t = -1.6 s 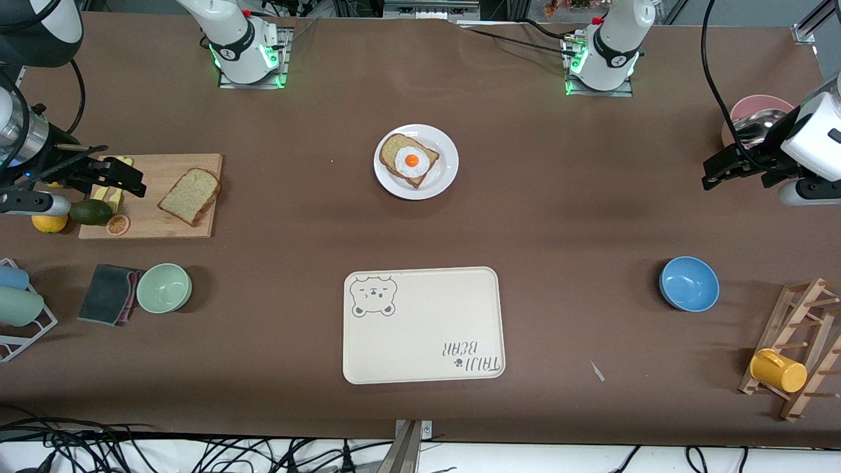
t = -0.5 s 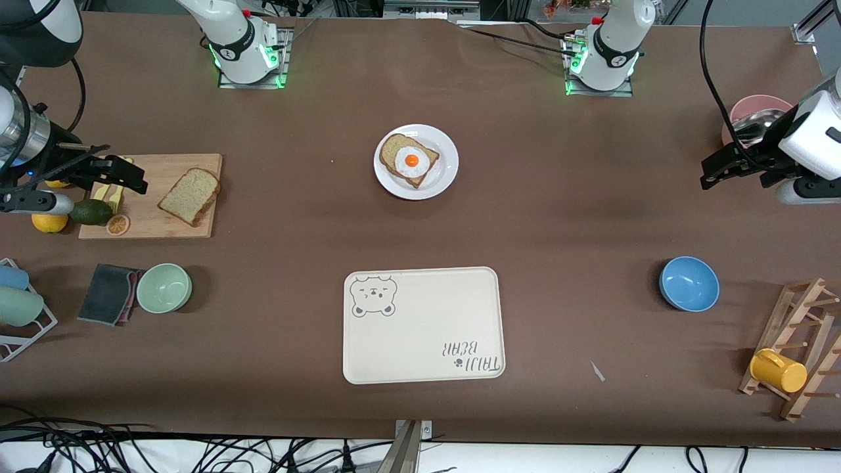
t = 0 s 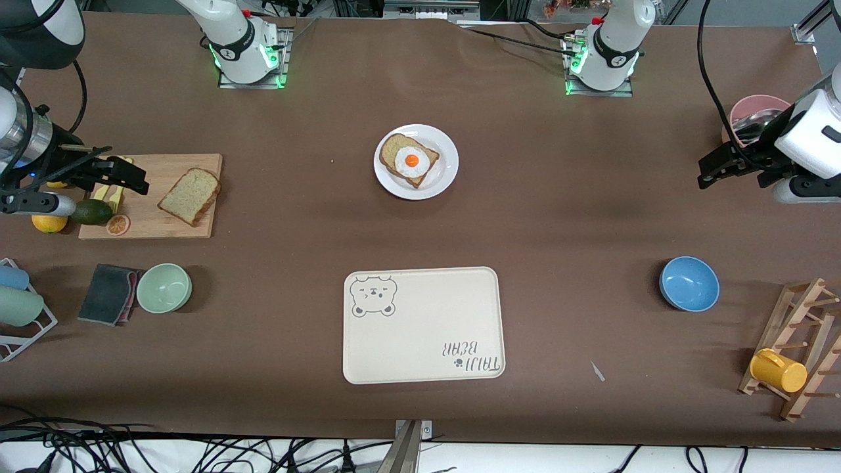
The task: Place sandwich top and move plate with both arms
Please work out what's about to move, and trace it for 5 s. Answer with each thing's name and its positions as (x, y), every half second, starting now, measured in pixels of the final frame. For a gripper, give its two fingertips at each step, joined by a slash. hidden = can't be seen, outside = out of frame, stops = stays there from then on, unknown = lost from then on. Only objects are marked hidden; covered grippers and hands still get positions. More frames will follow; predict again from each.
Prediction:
robot's right gripper: (95, 186)/(144, 190) (92, 186)/(142, 190) (94, 187)/(143, 191) (101, 188)/(150, 192) (134, 205)/(180, 206) (163, 202)/(208, 205) (193, 195)/(233, 202) (211, 190)/(245, 198) (205, 180)/(238, 188) (204, 178)/(234, 188) (206, 177)/(231, 186)

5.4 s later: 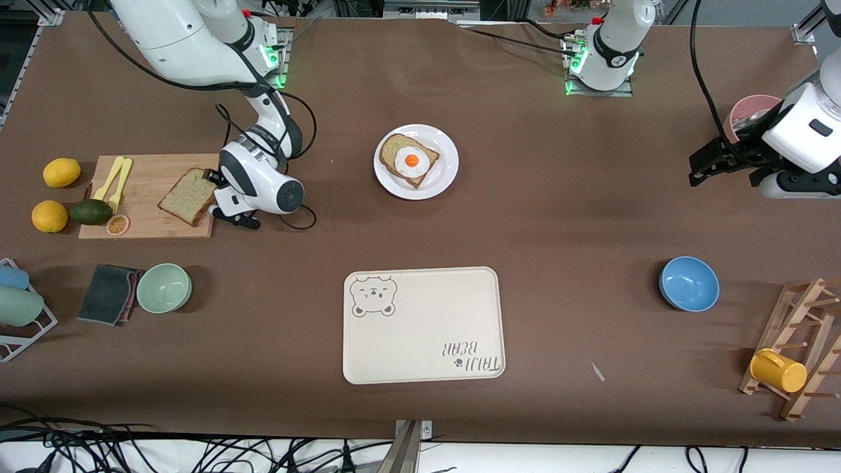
plain bread slice: (189, 196) (188, 196) (186, 196) (185, 197) (197, 205) (232, 207) (302, 179) (378, 143) (399, 137) (413, 145) (413, 146)
robot's right gripper: (207, 176)/(228, 185) (203, 177)/(223, 185) (206, 181)/(216, 184) (208, 181)/(210, 182) (210, 192)/(212, 193) (242, 188)/(245, 188) (317, 155)/(319, 155) (389, 111)/(391, 111) (411, 109)/(413, 109) (421, 119)/(423, 119) (420, 122)/(422, 122)

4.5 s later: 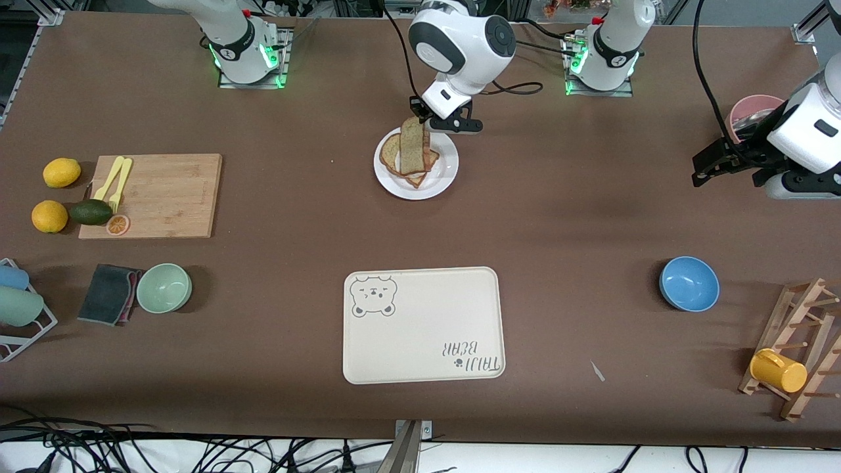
robot's right gripper: (421, 120)/(423, 120) (420, 122)/(422, 122) (419, 121)/(421, 122) (412, 118)/(414, 118) (412, 114)/(414, 115) (413, 115)/(415, 116) (417, 118)/(418, 118) (415, 124)/(425, 126) (397, 144)/(432, 154) (356, 159)/(398, 173) (267, 184)/(314, 196)

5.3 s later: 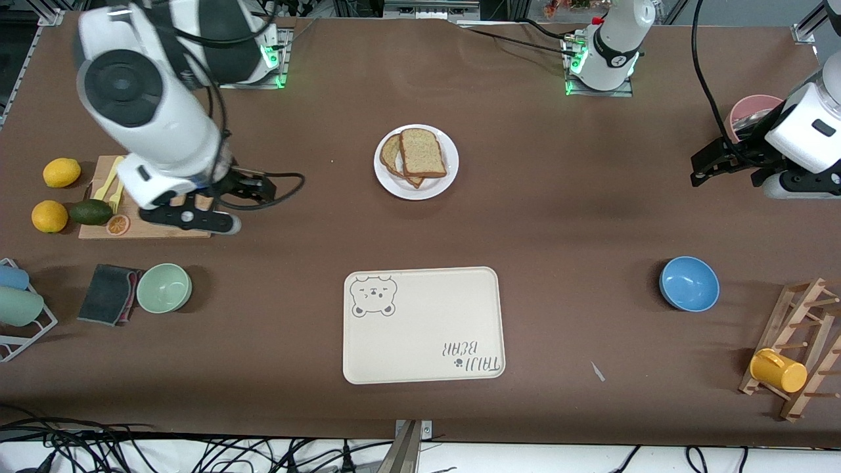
robot's left gripper: (695, 180)/(751, 181) (696, 181)/(751, 181) (687, 187)/(740, 187) (656, 218)/(703, 215) (618, 217)/(657, 213) (579, 219)/(611, 215) (541, 197)/(569, 197) (509, 177)/(531, 181) (474, 173)/(493, 179) (461, 171)/(477, 180) (452, 166)/(469, 176)
robot's right gripper: (212, 192)/(262, 201) (137, 188)/(183, 197) (98, 160)/(144, 168) (73, 164)/(124, 168) (75, 165)/(127, 168) (86, 177)/(137, 179) (86, 181)/(139, 181) (69, 184)/(122, 187) (67, 184)/(120, 186) (68, 184)/(121, 186) (79, 184)/(130, 186)

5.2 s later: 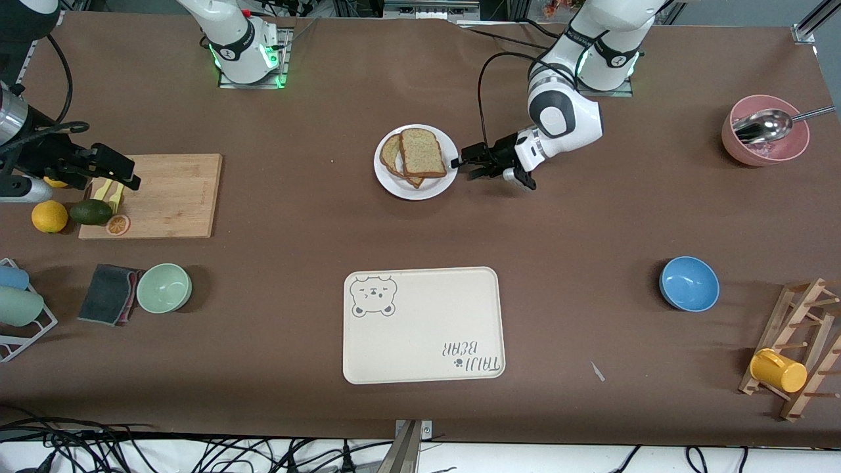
plain bread slice: (422, 154) (422, 154) (422, 154) (422, 154) (422, 154) (420, 154) (419, 154) (419, 157) (416, 176) (412, 202) (416, 257)
white round plate: (415, 162) (415, 162) (415, 162) (415, 162) (415, 162) (414, 162) (414, 162) (413, 165) (411, 185) (406, 211) (412, 267)
bread slice with fried egg: (409, 160) (409, 160) (409, 160) (409, 160) (409, 160) (407, 160) (406, 160) (406, 164) (403, 184) (398, 210) (401, 268)
robot's left gripper: (451, 165)/(468, 175) (444, 157)/(461, 168) (443, 155)/(460, 166) (442, 157)/(458, 167) (443, 163)/(450, 168) (445, 165)/(449, 168) (446, 166)/(447, 166) (446, 168)/(447, 169) (445, 185)/(446, 186) (442, 207)/(443, 208) (448, 256)/(448, 256)
robot's right gripper: (86, 185)/(135, 185) (74, 183)/(123, 186) (68, 184)/(118, 193) (78, 181)/(127, 188) (85, 178)/(135, 185) (83, 178)/(134, 181) (77, 179)/(130, 180) (82, 178)/(134, 178) (84, 194)/(136, 194) (85, 194)/(136, 195) (73, 195)/(125, 198)

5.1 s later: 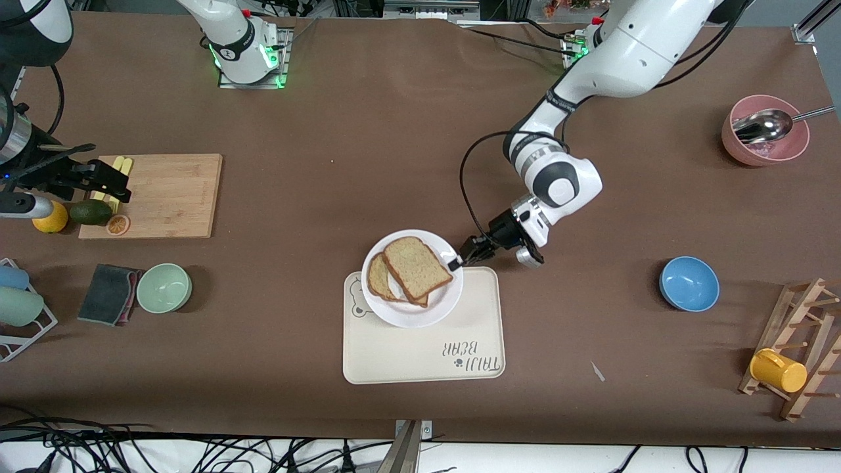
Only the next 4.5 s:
plain bread slice: (417, 268) (427, 301) (433, 315) stops
white round plate: (413, 279) (425, 312) (431, 324) (426, 322) stops
bread slice with fried egg: (402, 280) (413, 313) (419, 324) (415, 321) stops
robot's left gripper: (449, 267)/(450, 267) (461, 300)/(461, 300) (465, 310)/(466, 310) (456, 304)/(457, 304) (458, 312)/(465, 311) (474, 326)/(484, 326) (484, 333)/(496, 330) (490, 330)/(504, 327) (505, 321)/(522, 317) (528, 316)/(546, 309)

